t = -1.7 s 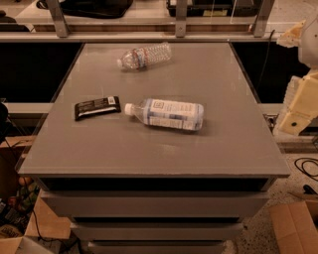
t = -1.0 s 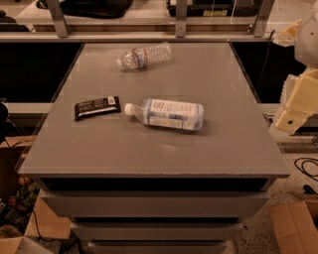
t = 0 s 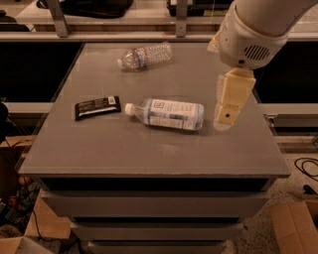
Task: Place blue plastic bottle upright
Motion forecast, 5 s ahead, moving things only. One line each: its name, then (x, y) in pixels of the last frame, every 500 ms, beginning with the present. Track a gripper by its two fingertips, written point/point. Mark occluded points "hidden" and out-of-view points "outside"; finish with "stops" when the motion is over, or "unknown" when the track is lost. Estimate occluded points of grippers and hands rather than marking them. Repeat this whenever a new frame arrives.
plastic bottle with blue and white label: (166, 114) (166, 114) (166, 114) (166, 114) (166, 114) (167, 113) (168, 109) (167, 101) (164, 85) (156, 76) (147, 74)
robot gripper with cream fingers: (222, 128)/(209, 49) (200, 130)/(191, 58) (181, 132)/(176, 66) (163, 135)/(163, 75) (155, 131)/(158, 90) (153, 124)/(157, 102) (153, 119)/(158, 98) (152, 110)/(157, 90) (151, 92)/(153, 74) (145, 82)/(148, 63) (139, 80)/(142, 60)

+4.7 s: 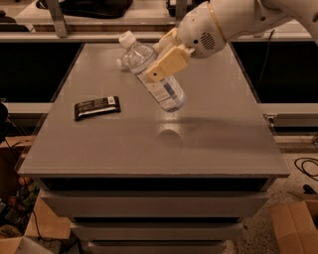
plastic bottle with blue and white label: (154, 73) (144, 75) (135, 76) (128, 77) (125, 81) (122, 84) (122, 91) (124, 95) (124, 97) stops
robot gripper with cream fingers: (144, 78)/(147, 60) (136, 80)/(140, 60) (129, 82)/(133, 61) (123, 84)/(127, 62) (121, 88)/(125, 66) (119, 92)/(122, 70) (118, 98)/(122, 76) (119, 101)/(122, 80) (119, 103)/(123, 82) stops

